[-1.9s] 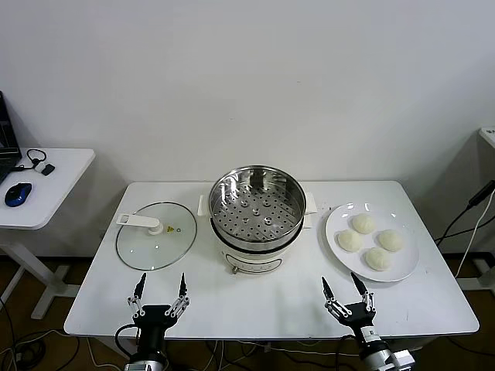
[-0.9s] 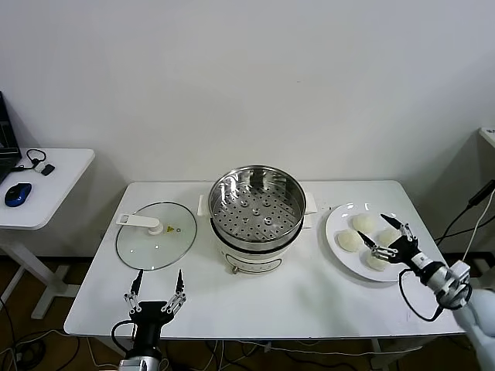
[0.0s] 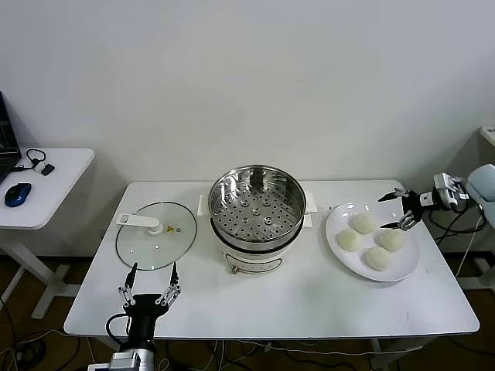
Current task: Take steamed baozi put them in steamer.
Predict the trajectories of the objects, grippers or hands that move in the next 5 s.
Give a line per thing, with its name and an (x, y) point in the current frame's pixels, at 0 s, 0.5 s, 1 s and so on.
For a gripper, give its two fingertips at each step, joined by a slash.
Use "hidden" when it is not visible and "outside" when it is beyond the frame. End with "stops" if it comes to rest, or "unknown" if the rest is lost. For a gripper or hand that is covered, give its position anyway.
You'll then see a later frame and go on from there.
white baozi: (364, 223) (364, 223) (364, 223) (364, 223) (364, 223) (363, 222) (362, 219) (360, 216) (348, 192) (315, 162) (275, 162)
robot's right gripper: (378, 201)/(381, 227) (373, 203)/(381, 227) (360, 209)/(367, 232) (358, 214)/(364, 236) (358, 215)/(364, 238) (359, 217)/(364, 237) (359, 218)/(364, 237) (354, 209)/(362, 226) (339, 181)/(350, 198) (298, 154)/(315, 170) (258, 164)/(277, 175)

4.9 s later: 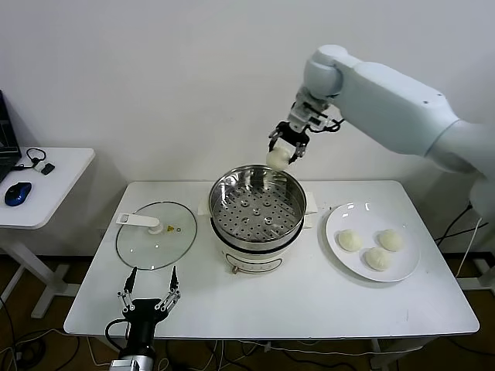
white baozi: (278, 158) (263, 176) (259, 184) (260, 188) stops
robot's left gripper: (135, 264)/(173, 263) (135, 264)/(173, 263) (133, 265)/(171, 264) (134, 266)/(171, 265) (133, 267)/(171, 265) (131, 266)/(170, 264) (135, 266)/(173, 264) (137, 268)/(175, 267) (138, 271)/(176, 269) stops
robot's right gripper: (262, 160)/(281, 172) (251, 178)/(271, 185) (249, 188)/(268, 193) (248, 193)/(268, 197) (247, 191)/(273, 196) (251, 172)/(278, 182) (300, 154)/(318, 177) (348, 184)/(360, 208) (353, 212)/(364, 235) (348, 228)/(359, 251) (346, 230)/(357, 253)

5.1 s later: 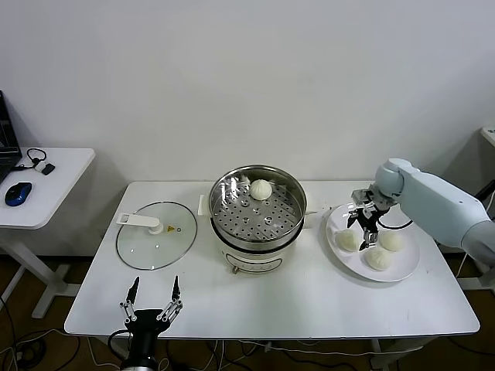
white baozi: (348, 240) (348, 240) (349, 232) (350, 222) (345, 200) (315, 168) (261, 175) (243, 192) (232, 204) (231, 206) (230, 208)
robot's right gripper: (346, 231)/(357, 254) (342, 233)/(353, 255) (342, 236)/(350, 254) (343, 229)/(352, 247) (336, 193)/(344, 212) (304, 163)/(311, 182) (252, 173)/(260, 192) (230, 191)/(237, 210) (227, 201)/(235, 219) (225, 203)/(232, 221) (227, 199)/(235, 221)

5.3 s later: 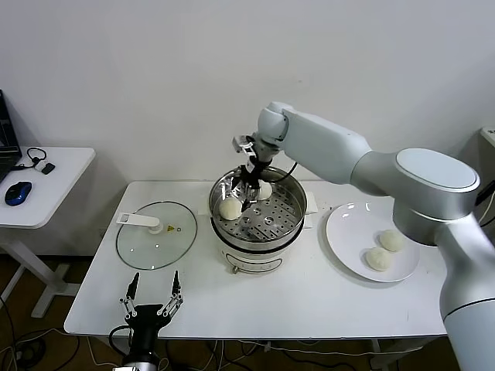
white baozi: (378, 258) (378, 258) (378, 258) (378, 258) (378, 258) (378, 258) (378, 258) (378, 258) (378, 258) (375, 251) (367, 234)
robot's right gripper: (232, 192)/(241, 214) (273, 175)/(285, 198) (333, 190)/(349, 214) (365, 215)/(384, 239) (378, 243)/(397, 267) (373, 246)/(390, 270) (369, 248)/(385, 272) (367, 251)/(383, 274) (368, 252)/(382, 274) (368, 253)/(382, 273) (370, 251)/(383, 270)

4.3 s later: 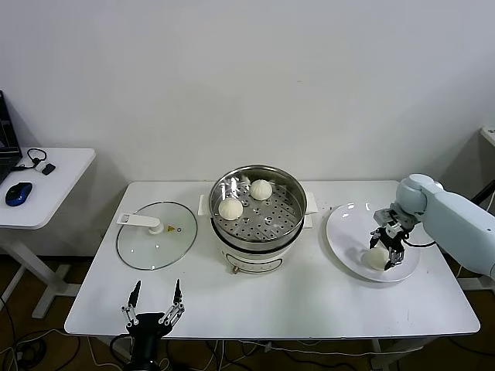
white baozi: (378, 258) (370, 241) (363, 224) (341, 206) (298, 187) (266, 201) (259, 218) (261, 230) stops
robot's left gripper: (139, 278)/(177, 276) (139, 278)/(177, 276) (140, 276)/(177, 275) (143, 275)/(180, 274) (141, 273)/(179, 273) (143, 269)/(180, 270) (143, 269)/(180, 270) (144, 270)/(181, 271) (145, 270)/(182, 272) (146, 270)/(183, 271) (147, 265)/(184, 267)
robot's right gripper: (369, 253)/(383, 274) (369, 254)/(382, 273) (366, 235)/(380, 253) (331, 194)/(350, 210) (285, 182)/(307, 194) (250, 202)/(273, 209) (247, 223)/(269, 228) (249, 235)/(272, 239) (244, 234)/(274, 240) (245, 221)/(275, 228) (268, 187)/(295, 202)

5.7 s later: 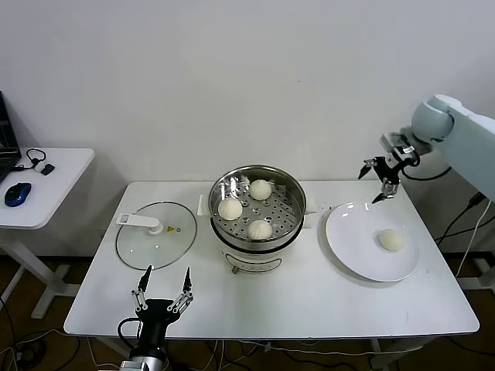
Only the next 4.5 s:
white baozi: (391, 240) (391, 240) (391, 240) (391, 240) (391, 240) (391, 240) (390, 237) (388, 230) (363, 199) (324, 172)
robot's left gripper: (150, 262)/(187, 264) (149, 264)/(186, 265) (151, 266)/(188, 267) (150, 268)/(187, 269) (150, 269)/(187, 270) (150, 270)/(187, 271) (151, 271)/(187, 272) (151, 270)/(188, 271) (156, 269)/(192, 270) (159, 267)/(195, 269)
robot's right gripper: (355, 181)/(367, 206) (383, 206)/(394, 230) (392, 227)/(404, 251) (387, 229)/(398, 253) (384, 231)/(394, 255) (383, 233)/(394, 257) (384, 236)/(393, 255) (382, 227)/(391, 246) (360, 198)/(369, 216) (321, 169)/(329, 188)

